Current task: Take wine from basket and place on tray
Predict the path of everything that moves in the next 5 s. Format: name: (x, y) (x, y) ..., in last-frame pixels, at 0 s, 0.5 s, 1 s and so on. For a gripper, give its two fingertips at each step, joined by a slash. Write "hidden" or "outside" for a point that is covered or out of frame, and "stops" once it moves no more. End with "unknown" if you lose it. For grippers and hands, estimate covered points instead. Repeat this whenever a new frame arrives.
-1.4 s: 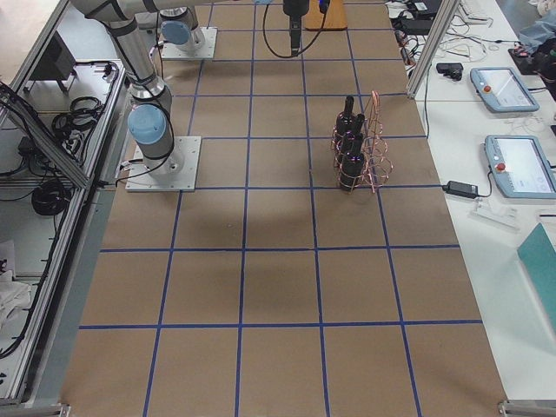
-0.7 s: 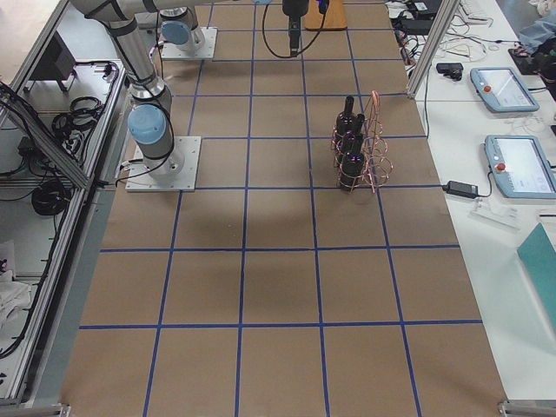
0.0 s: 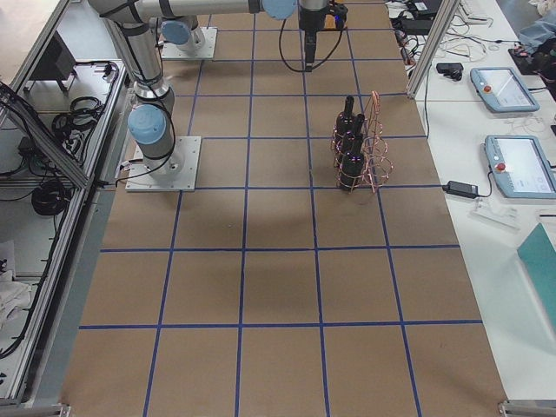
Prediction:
dark wine bottle: (352, 147) (352, 147) (352, 147) (352, 146) (353, 146) (353, 145) (353, 137) (351, 119) (332, 109) (318, 97) (305, 85)
robot's right gripper: (310, 57)/(310, 72) (336, 82)/(335, 100) (352, 103)/(354, 122) (355, 111)/(357, 131) (355, 117)/(357, 134) (358, 122)/(358, 129) (361, 111)/(361, 118) (356, 90)/(356, 97) (337, 78)/(337, 85) (317, 74)/(317, 80) (303, 57)/(303, 63)

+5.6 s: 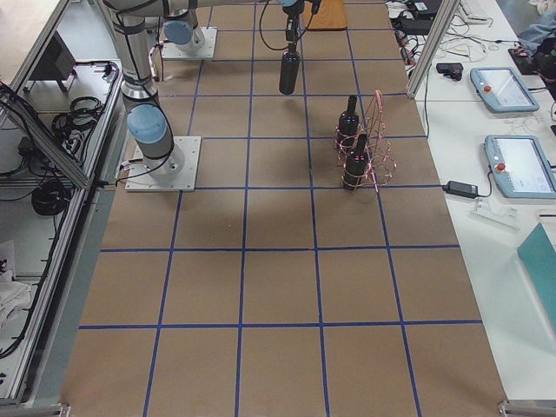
robot's left gripper: outside outside outside outside outside outside outside outside outside/(297, 11) (294, 23)/(293, 35) (291, 38)/(289, 50)
robot's right gripper: (293, 43)/(291, 48) (295, 42)/(293, 46) (293, 42)/(291, 47) (291, 43)/(290, 47) (292, 41)/(289, 48) (293, 36)/(288, 48) (300, 35)/(297, 48) (313, 46)/(313, 61) stops

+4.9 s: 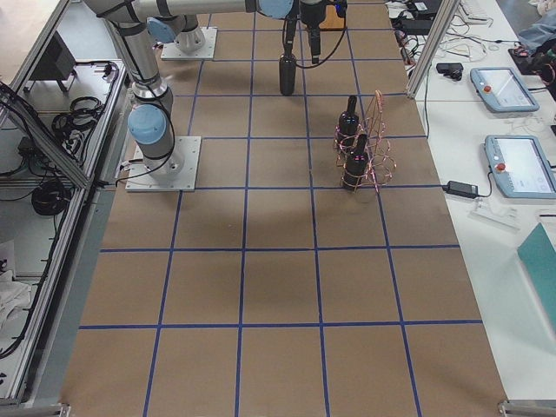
dark wine bottle: (287, 71) (288, 70) (289, 70) (291, 69) (304, 45) (319, 20) (323, 9) (323, 4) stops
robot's left gripper: (292, 36)/(291, 47) (290, 41)/(288, 52) (290, 45)/(289, 51) (292, 43)/(291, 47) (312, 18)/(311, 22) outside outside outside outside outside outside

